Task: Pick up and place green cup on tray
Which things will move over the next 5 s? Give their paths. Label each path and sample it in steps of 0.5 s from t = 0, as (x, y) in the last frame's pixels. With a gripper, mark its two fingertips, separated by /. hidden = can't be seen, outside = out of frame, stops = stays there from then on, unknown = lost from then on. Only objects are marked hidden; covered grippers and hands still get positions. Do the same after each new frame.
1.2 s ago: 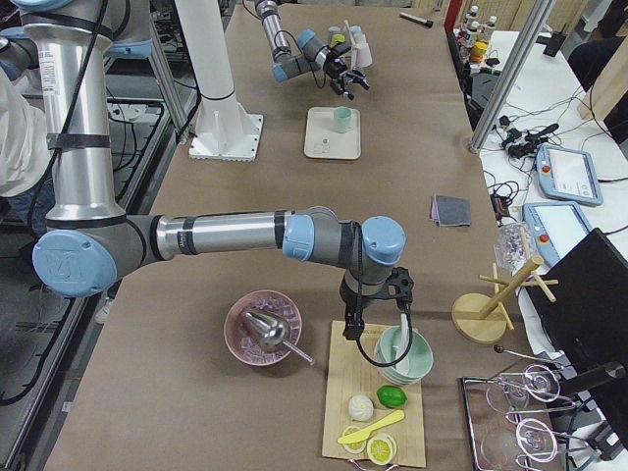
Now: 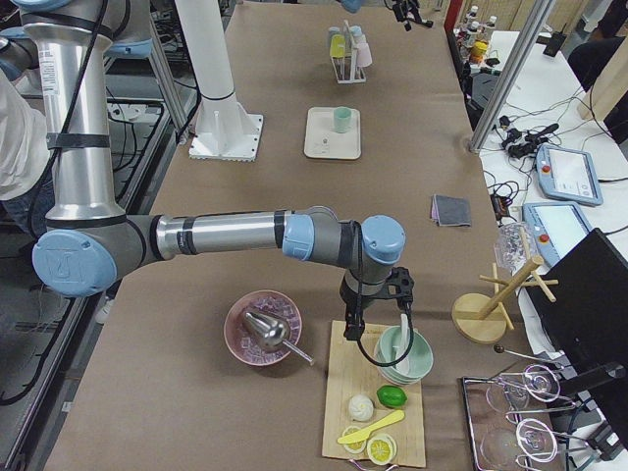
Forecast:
robot's left gripper: (420, 23)/(410, 30) outside/(411, 1) outside outside outside outside outside outside outside outside outside
robot's right gripper: (346, 300)/(348, 335) (346, 303)/(348, 338) (343, 310)/(343, 345) stops

